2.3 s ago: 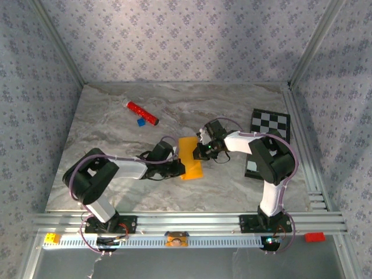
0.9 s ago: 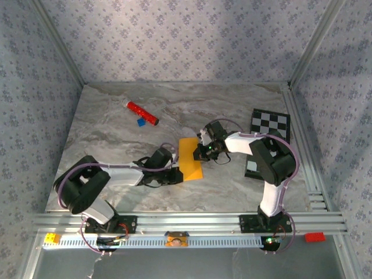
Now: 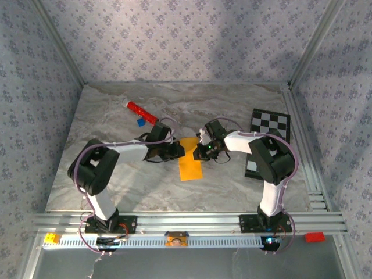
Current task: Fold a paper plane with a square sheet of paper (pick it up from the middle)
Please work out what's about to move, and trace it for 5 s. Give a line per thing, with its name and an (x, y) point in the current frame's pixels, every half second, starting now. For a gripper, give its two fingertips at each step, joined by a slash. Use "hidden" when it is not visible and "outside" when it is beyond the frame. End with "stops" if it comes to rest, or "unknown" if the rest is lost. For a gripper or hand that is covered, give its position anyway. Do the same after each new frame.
robot's left gripper: (184, 155)/(185, 154) (182, 157)/(183, 157) (182, 148)/(183, 147) (181, 151)/(182, 150) (182, 148)/(182, 148) (179, 145)/(179, 145) (174, 141)/(175, 141) (173, 138)/(174, 137) (180, 154)/(182, 154) (179, 156)/(180, 156) (183, 148)/(184, 148)

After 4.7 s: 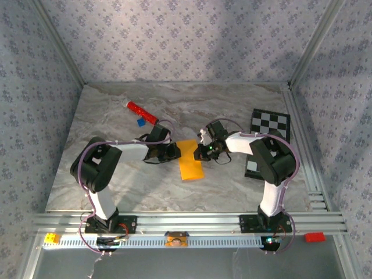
robot's left gripper: (179, 156)/(180, 156) (182, 149)/(184, 148) (179, 147)/(180, 147) (175, 144)/(176, 143) (181, 143)/(183, 142) (183, 156)/(184, 156) (181, 154)/(182, 153) (180, 154)/(181, 153) (184, 154)/(186, 153) (184, 172)/(186, 172) (185, 172)/(187, 172)

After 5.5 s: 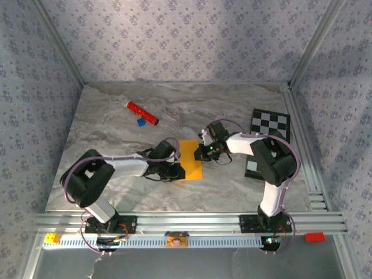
robot's left gripper: (183, 178)/(185, 178) (181, 150)/(183, 149) (186, 145)/(188, 144) (187, 146)/(188, 145) (187, 146)/(188, 145) (187, 146)/(188, 145) (188, 145)/(190, 145) (190, 143)/(192, 143) (189, 143)/(193, 142) (188, 141)/(195, 141) (187, 163)/(196, 169)
robot's right gripper: (195, 159)/(195, 159) (198, 153)/(203, 154) (201, 164)/(208, 167) (200, 172)/(207, 174) (198, 174)/(205, 177) (198, 174)/(204, 177) (196, 168)/(201, 171) (197, 163)/(201, 165) (198, 162)/(199, 163) (199, 162)/(200, 163) (199, 159)/(201, 160)

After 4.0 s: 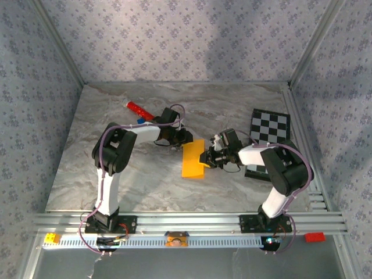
robot's left gripper: (190, 143)/(193, 142) (188, 140)/(195, 140) (187, 163)/(196, 168) (197, 169)/(205, 178) (198, 170)/(203, 177) (200, 173)/(200, 173) (200, 167)/(200, 167) (199, 167)/(199, 167) stops
robot's right gripper: (198, 162)/(199, 163) (199, 162)/(200, 163) (199, 159)/(201, 160) (200, 159)/(201, 159) (200, 159)/(201, 159) (200, 158)/(202, 159) (210, 151)/(214, 154) (212, 160)/(213, 160) (203, 171)/(204, 171) stops

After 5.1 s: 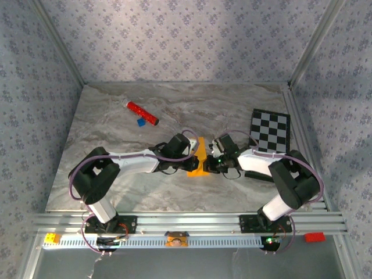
robot's left gripper: (198, 164)/(198, 164) (194, 162)/(194, 162) (192, 160)/(192, 160) (190, 160)/(190, 160) stops
robot's right gripper: (203, 169)/(204, 169) (203, 170)/(204, 170) (203, 170)/(204, 170) (204, 170)/(204, 170) (204, 170)/(204, 170) (204, 170)/(204, 170) (204, 170)/(204, 170) (204, 170)/(204, 170) (204, 170)/(204, 170) (203, 170)/(204, 170) (203, 159)/(203, 159)

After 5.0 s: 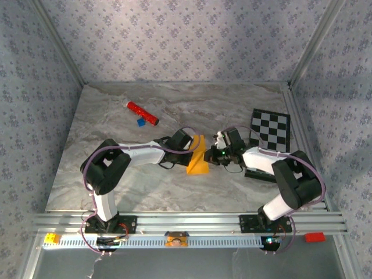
robot's right gripper: (203, 159)/(203, 159) (194, 160)/(194, 160) (192, 160)/(193, 160) (195, 161)/(195, 161) (199, 156)/(199, 156) (201, 153)/(201, 153) (204, 153)/(204, 154) (208, 151)/(208, 151) (208, 145)/(208, 146) (199, 154)/(199, 154) (201, 157)/(201, 157)

